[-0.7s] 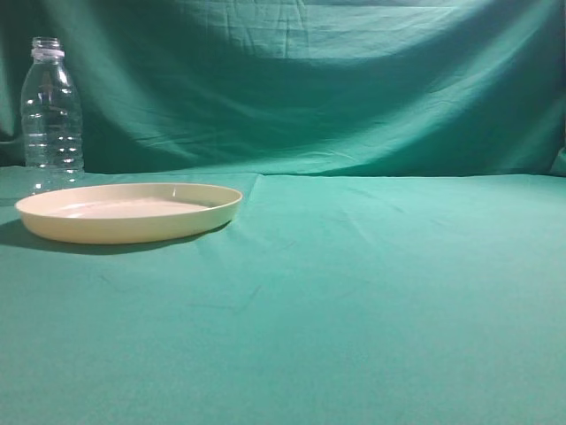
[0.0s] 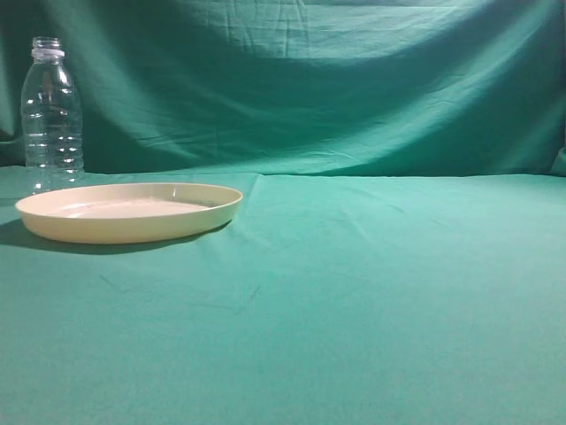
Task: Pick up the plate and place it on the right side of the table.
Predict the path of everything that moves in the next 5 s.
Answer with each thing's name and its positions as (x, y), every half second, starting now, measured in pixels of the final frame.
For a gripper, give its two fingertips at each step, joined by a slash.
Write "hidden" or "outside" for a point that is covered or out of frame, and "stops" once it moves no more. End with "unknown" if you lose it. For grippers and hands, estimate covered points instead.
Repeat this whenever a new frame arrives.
cream round plate: (129, 212) (129, 212) (129, 212) (129, 212) (129, 212) (129, 212) (129, 212) (127, 213) (202, 179) (378, 152) (517, 186)
black two-finger gripper: outside outside outside outside outside (301, 70)/(327, 72) (217, 169)/(268, 169) (210, 209)/(249, 209) (285, 151)/(294, 151) (441, 105)/(448, 105) outside

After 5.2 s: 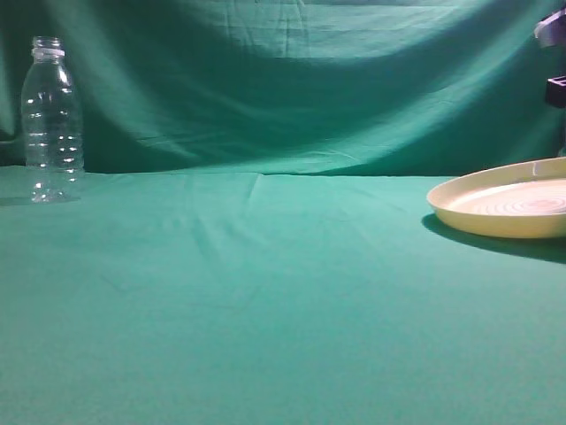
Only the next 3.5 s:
cream round plate: (539, 198) (540, 210) (541, 217) stops

